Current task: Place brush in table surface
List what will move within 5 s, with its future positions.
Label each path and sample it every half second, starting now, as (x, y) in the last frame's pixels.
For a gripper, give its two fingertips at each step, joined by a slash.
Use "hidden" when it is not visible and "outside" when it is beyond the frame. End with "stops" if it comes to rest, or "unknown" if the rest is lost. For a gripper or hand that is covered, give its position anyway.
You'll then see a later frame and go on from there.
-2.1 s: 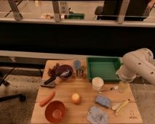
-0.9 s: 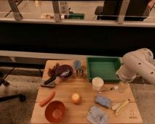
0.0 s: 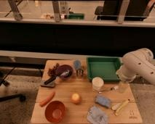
robot's right gripper: (121, 91)/(117, 73) (121, 91)/(117, 73) (121, 91)/(117, 73) (121, 91)/(117, 73) (121, 91)/(117, 73) (121, 91)/(117, 73) (121, 91)/(116, 73) (117, 91)/(113, 73) (109, 91)/(104, 73) (102, 91)/(98, 73) (98, 91)/(93, 72)

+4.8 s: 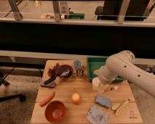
robot's right gripper: (99, 91)/(94, 73) (94, 90)/(89, 71) (89, 86)/(84, 69) (83, 84)/(78, 67) (80, 82)/(74, 66) (74, 81)/(68, 65) (72, 80)/(66, 65) (72, 80)/(66, 65) (72, 80)/(66, 65) (72, 79)/(65, 64) (68, 78)/(62, 63)

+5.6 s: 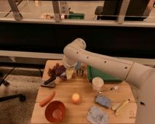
robot's right gripper: (68, 77)/(62, 62) (68, 78)/(62, 63) (67, 79)/(61, 64) (65, 78)/(60, 64) (65, 77)/(59, 63) (64, 76)/(59, 63) (64, 76)/(59, 62) (65, 75)/(60, 63) (65, 76)/(60, 63) (65, 76)/(60, 64) (65, 75)/(61, 66)

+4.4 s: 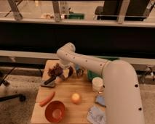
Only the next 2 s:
robot's right gripper: (65, 76)/(60, 64) (65, 75)/(61, 66) (65, 75)/(61, 66) (66, 76)/(62, 67) (66, 77)/(62, 68)

